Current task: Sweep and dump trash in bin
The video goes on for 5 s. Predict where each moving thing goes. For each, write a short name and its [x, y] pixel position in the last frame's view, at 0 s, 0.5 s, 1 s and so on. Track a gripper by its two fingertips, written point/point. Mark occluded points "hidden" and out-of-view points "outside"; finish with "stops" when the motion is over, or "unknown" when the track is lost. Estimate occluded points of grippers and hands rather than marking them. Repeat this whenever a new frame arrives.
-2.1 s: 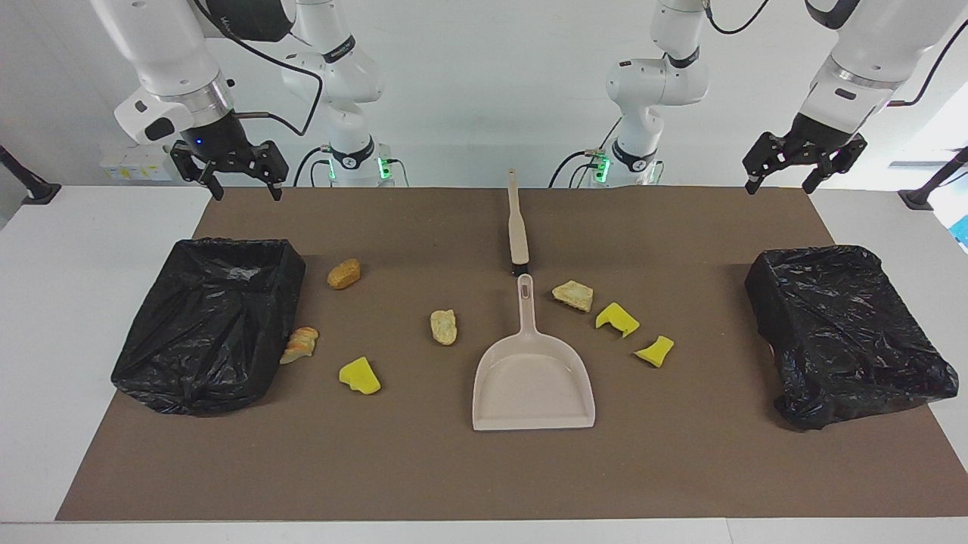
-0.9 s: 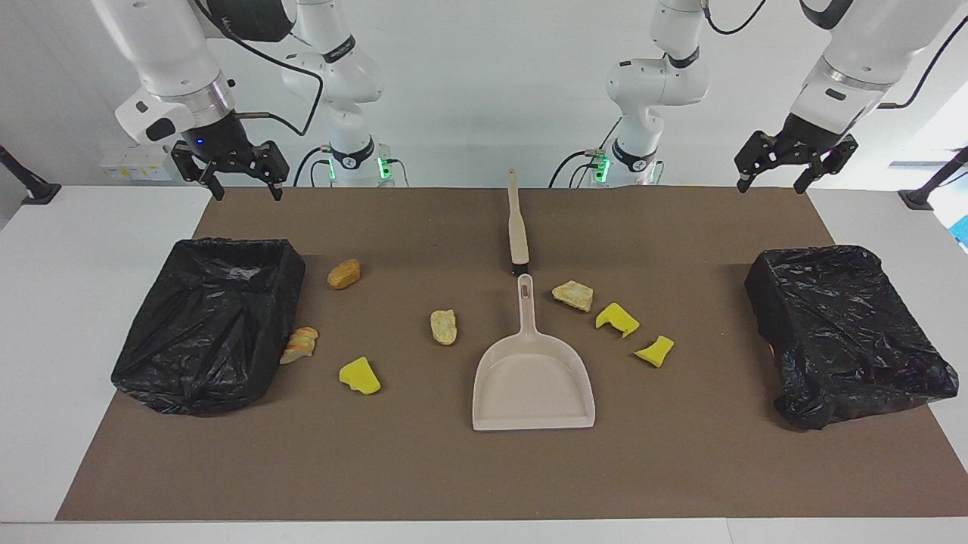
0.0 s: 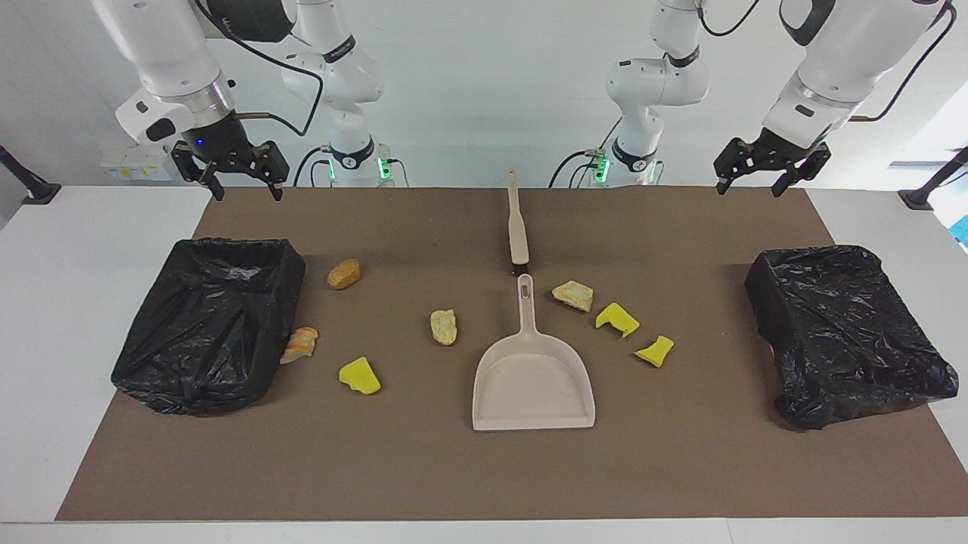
robot's left gripper: [723, 190]/[774, 192] [685, 195]/[735, 199] [635, 204]/[680, 209] [601, 201]/[643, 205] [553, 183]/[592, 184] [529, 184]/[567, 185] [509, 189]/[545, 190] [497, 193]/[532, 195] [499, 195]/[524, 197] [507, 197]/[516, 198] [516, 198]/[526, 198]
robot's right gripper: [223, 197]/[277, 197] [223, 197]/[277, 197] [228, 200]/[281, 200] [273, 218]/[326, 215] [357, 234]/[407, 231] [414, 259]/[462, 259] [478, 298]/[524, 295] [512, 314]/[554, 311] [510, 314]/[542, 311] [515, 306]/[535, 304] [514, 304]/[530, 302]

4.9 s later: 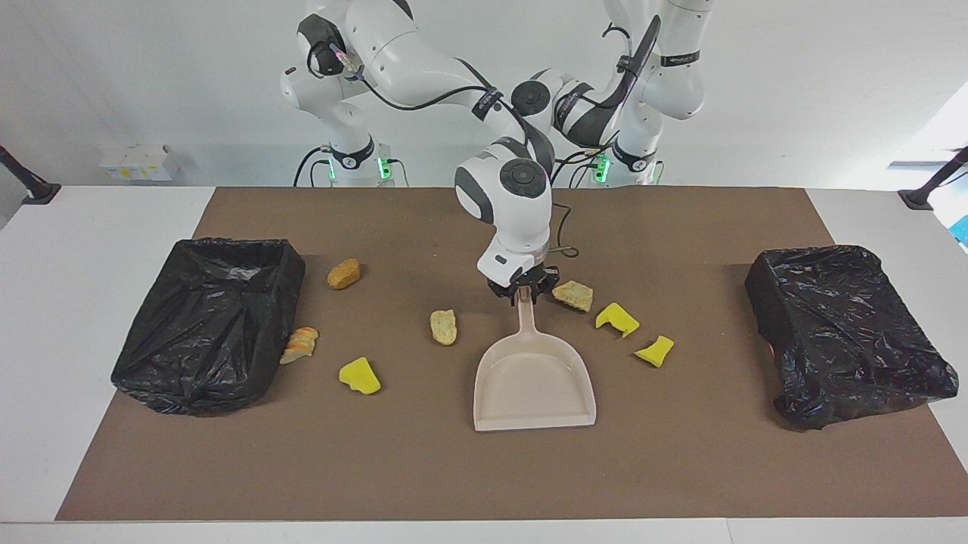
beige dustpan: [534, 373] [528, 378] [522, 370] [501, 340] [501, 303] [498, 284] [501, 286] stops
beige hand brush: hidden [544, 231] [599, 249] [674, 279] [708, 312] [705, 322] [676, 313] [620, 293] [564, 269] [539, 260] [568, 269]
tan bread chunk: [573, 295] [573, 295] [573, 295] [573, 295] [573, 295] [573, 295] [570, 291] [559, 280] [531, 267] [511, 268] [507, 270]
arched yellow sponge scrap: [617, 319] [617, 319] [617, 319] [617, 319] [617, 319] [617, 319] [608, 315] [579, 303] [527, 290] [502, 290] [499, 293]
small yellow sponge scrap: [655, 351] [655, 351] [655, 351] [655, 351] [655, 351] [655, 351] [640, 347] [591, 334] [551, 324] stops
robot's left gripper: [512, 199]/[522, 199] [531, 196]/[541, 195] [581, 206]/[592, 206] [668, 234]/[680, 235] [708, 271]/[721, 272] [701, 277]/[713, 279] [681, 269]/[692, 271] [630, 251]/[640, 254] [577, 233]/[586, 237] [536, 216]/[546, 220] [571, 225]/[582, 228]
robot's right gripper: [513, 304]/[533, 302] [511, 306]/[526, 305] [506, 295]/[522, 294] [446, 269]/[460, 263] [433, 256]/[442, 245] [431, 258]/[436, 247] [435, 263]/[439, 252] stops

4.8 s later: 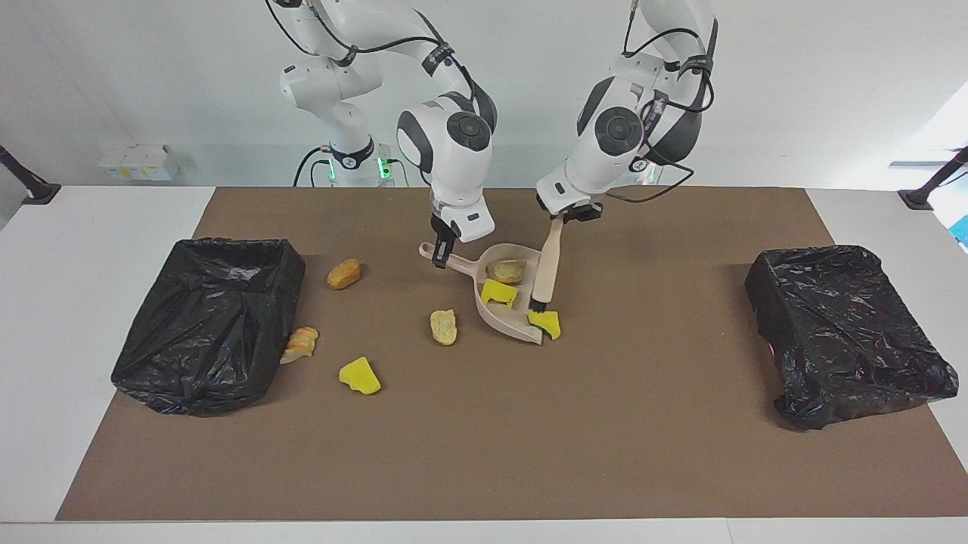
beige dustpan: [505, 287] [505, 287] [505, 287] [505, 287] [504, 287] [504, 287] [497, 290] [470, 285] [405, 285] [327, 288] [242, 280]
beige hand brush: [548, 261] [598, 282] [596, 303] [566, 296] [552, 285] [565, 279] [578, 268] [556, 240] [530, 218] stops
tan bread chunk: [507, 270] [507, 270] [507, 270] [507, 270] [506, 269] [504, 269] [499, 270] [472, 266] [407, 264] [334, 266] [254, 259]
arched yellow sponge scrap: [499, 293] [499, 293] [499, 293] [497, 291] [493, 288] [492, 288] [485, 290] [456, 288] [387, 292] [307, 295] [220, 286]
small yellow sponge scrap: [546, 322] [546, 322] [546, 322] [532, 305] [523, 294] [524, 294] [520, 297] [493, 293] [428, 292] [349, 295] [264, 287]
robot's left gripper: [552, 218]/[563, 221] [598, 237]/[609, 239] [609, 267]/[620, 270] [577, 258]/[587, 262] [563, 241]/[573, 245] [574, 236]/[584, 240] [576, 222]/[587, 224] [546, 200]/[557, 200] [519, 183]/[529, 182] stops
robot's right gripper: [441, 267]/[444, 256] [441, 267]/[445, 256] [441, 267]/[445, 256] [441, 267]/[445, 256] [441, 266]/[444, 255] [438, 265]/[442, 254] [433, 265]/[437, 254] [401, 263]/[405, 251] [321, 272]/[325, 259] [226, 272]/[234, 258] [141, 260]/[151, 247]

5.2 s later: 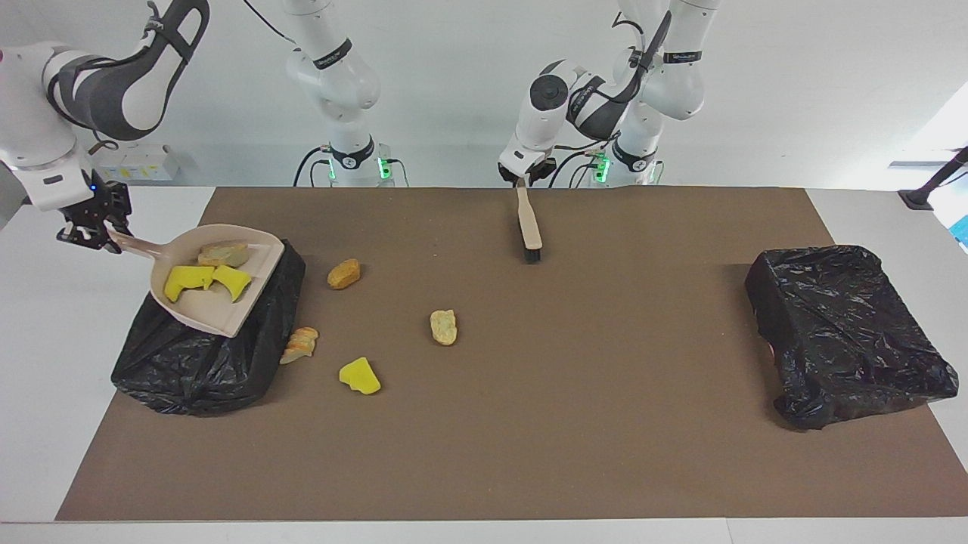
beige dustpan: [210, 275] [177, 279] [159, 277] [138, 262] [132, 254] [137, 247] [188, 254] [268, 273] [343, 296] [425, 320] [496, 335]
tan bread chunk: [224, 254] [197, 260] [244, 271] [257, 275] [260, 277] [260, 277] hidden hidden hidden [260, 277] [260, 277]
arched yellow sponge scrap: [188, 280] [157, 281] [169, 287] [171, 284] [176, 293] stops
small yellow sponge scrap: [233, 281] [201, 291] [202, 307] stops
robot's left gripper: [512, 185]/[526, 184] [499, 189]/[534, 187] [535, 210]/[571, 205] [598, 224]/[639, 220] [671, 223]/[720, 223] [706, 214]/[759, 216] [733, 205]/[789, 209] [727, 199]/[781, 204] stops
robot's right gripper: [117, 251]/[127, 239] [79, 237]/[91, 225] [70, 217]/[85, 206] [54, 195]/[70, 185] [46, 172]/[63, 162] [51, 171]/[67, 161] [94, 185]/[109, 175] [192, 207]/[207, 198] [309, 217]/[326, 212] [394, 241]/[410, 238] [474, 258]/[489, 256]

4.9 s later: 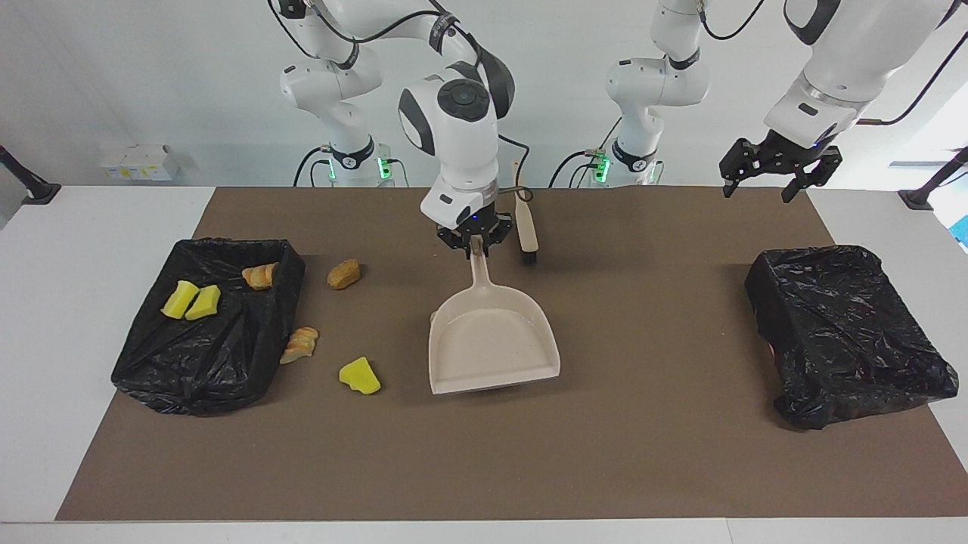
beige dustpan: [492, 332] [539, 360] [540, 368] stops
robot's left gripper: [730, 193]/[785, 197] [730, 193]/[785, 197] [736, 193]/[791, 197] [753, 190]/[807, 193] [734, 205]/[789, 209] [668, 242]/[720, 246] [605, 281]/[653, 287] [552, 293]/[598, 300] [525, 291]/[568, 299] [506, 299]/[547, 303] [514, 304]/[548, 306]
robot's right gripper: [467, 256]/[482, 254] [526, 286]/[541, 285] [517, 301]/[548, 300] [508, 270]/[552, 268] [508, 206]/[549, 204] [506, 186]/[545, 185] [506, 185]/[541, 185] [507, 185]/[532, 185] [508, 188]/[530, 187] [511, 190]/[530, 190] [517, 196]/[526, 195]

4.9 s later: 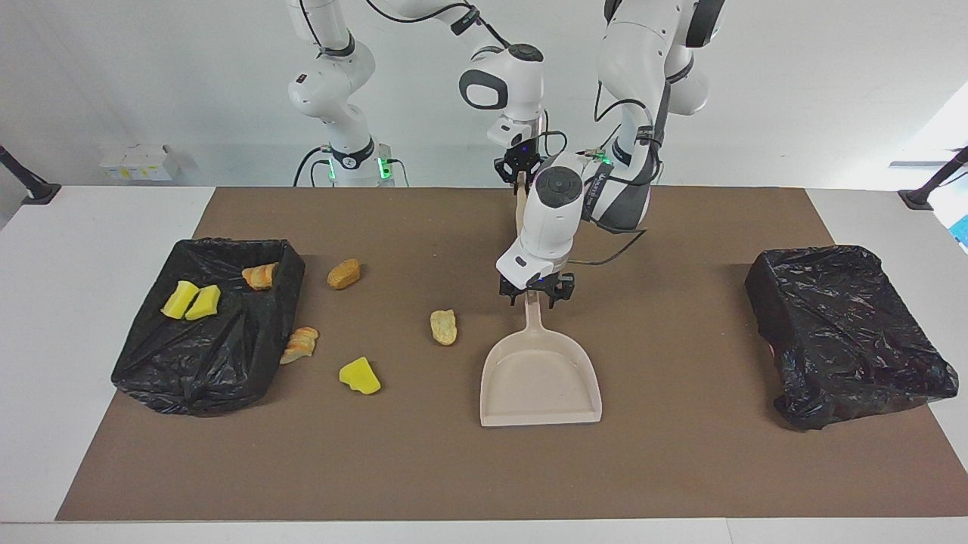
beige dustpan: [540, 370] [534, 371] [557, 382] [574, 371] [567, 339] [548, 317] [533, 318] stops
beige hand brush: [523, 218] [513, 220] [476, 228] [398, 233] [358, 231] [348, 240] [380, 259] [424, 277] [465, 290] [494, 281] [476, 272]
brown bread roll: [343, 274] [343, 274] [343, 274] [343, 274] [343, 274] [351, 276] [394, 281] [442, 291] [475, 300] [490, 294] [501, 295]
pale yellow bread piece: [443, 326] [443, 326] [443, 326] [443, 326] [443, 326] [443, 326] [443, 326] [455, 332] [481, 342] [514, 345] [517, 337]
robot's left gripper: [513, 303]/[549, 306] [524, 306]/[538, 307] [552, 313]/[567, 316] [608, 303]/[622, 311] [621, 285]/[630, 297] [607, 275]/[614, 287] [595, 288]/[600, 300] [592, 297]/[597, 309] stops
robot's right gripper: [517, 193]/[528, 193] [511, 203]/[521, 203] [482, 200]/[492, 202] [414, 196]/[423, 201] [368, 193]/[377, 199] [358, 202]/[367, 207] [383, 225]/[393, 227] [429, 237]/[439, 238] [464, 255]/[475, 256] [500, 237]/[511, 236] [446, 230]/[458, 229]

